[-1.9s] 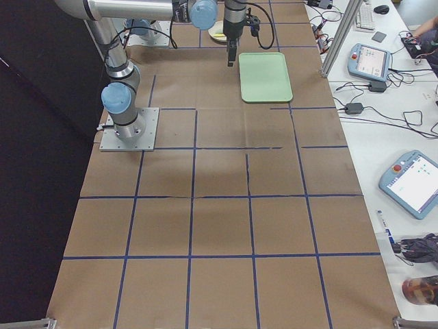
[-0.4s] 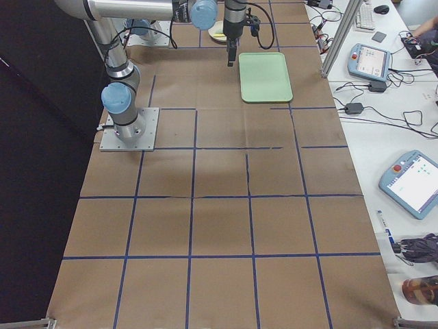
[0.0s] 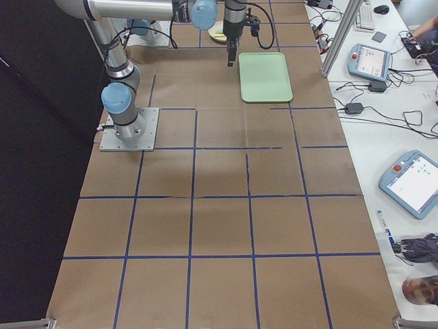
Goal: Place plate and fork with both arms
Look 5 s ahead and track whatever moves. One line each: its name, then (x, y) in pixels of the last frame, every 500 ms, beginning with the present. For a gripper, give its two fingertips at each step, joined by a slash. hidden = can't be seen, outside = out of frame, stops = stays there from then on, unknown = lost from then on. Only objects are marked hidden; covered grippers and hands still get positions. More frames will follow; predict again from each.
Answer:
robot's left gripper: outside outside outside outside outside/(219, 0) outside/(228, 5) (231, 6)/(231, 12) (229, 13)/(229, 18) (228, 17)/(227, 21) (227, 18)/(226, 21) (226, 20)/(225, 23)

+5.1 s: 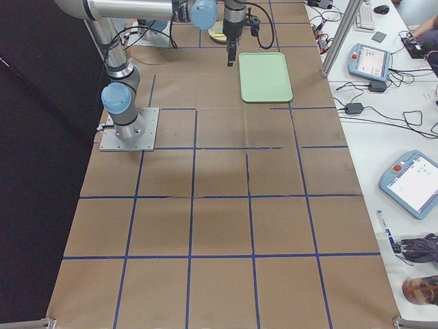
white round plate: (224, 32) (226, 31) (227, 31) (231, 35) (237, 41) (245, 49) (253, 57) (261, 66) (266, 71) stops
yellow plastic fork: (225, 36) (227, 36) (228, 36) (232, 39) (238, 46) (245, 54) (253, 62) (262, 71) (267, 76) stops
pale green spoon: (226, 29) (227, 30) (229, 30) (233, 34) (239, 41) (247, 49) (255, 57) (263, 66) (268, 71) stops
robot's left gripper: (226, 20)/(225, 23) (225, 22)/(225, 23) (226, 22)/(226, 22) (230, 21)/(230, 21) (235, 29)/(235, 29) (247, 43)/(247, 43) (258, 60)/(258, 60) (264, 60)/(264, 60) (265, 60)/(265, 61) (263, 49)/(263, 53) (250, 16)/(249, 24)

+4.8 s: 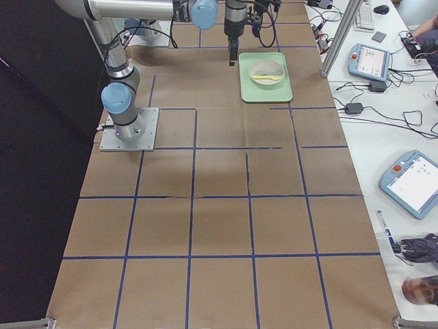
robot's left gripper: (257, 30)/(257, 37) (238, 1)/(236, 9) outside/(223, 0) outside/(221, 1) outside/(217, 5) outside outside outside outside stops
robot's right gripper: (231, 52)/(232, 65) (238, 53)/(239, 67) (252, 53)/(253, 66) (270, 48)/(273, 59) (273, 54)/(275, 64) (266, 65)/(267, 72) (266, 71)/(266, 77) (267, 72)/(267, 78) stops

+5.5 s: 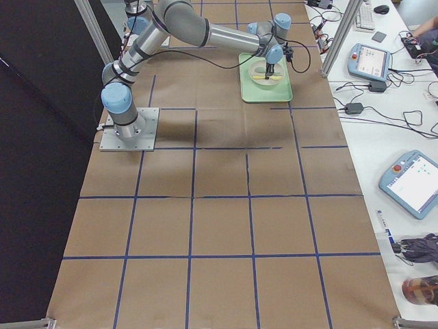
yellow plastic fork: (267, 77) (267, 74) (267, 70) (267, 71) (267, 82) (267, 90) (268, 92) stops
robot's right gripper: (266, 76)/(267, 79) (267, 76)/(267, 77) (267, 67)/(267, 69) (267, 71)/(267, 73) (266, 85)/(266, 87) (267, 92)/(267, 94) (268, 92)/(268, 94) (269, 83)/(270, 93) (263, 74)/(265, 86) (244, 67)/(245, 79) (226, 53)/(227, 67)

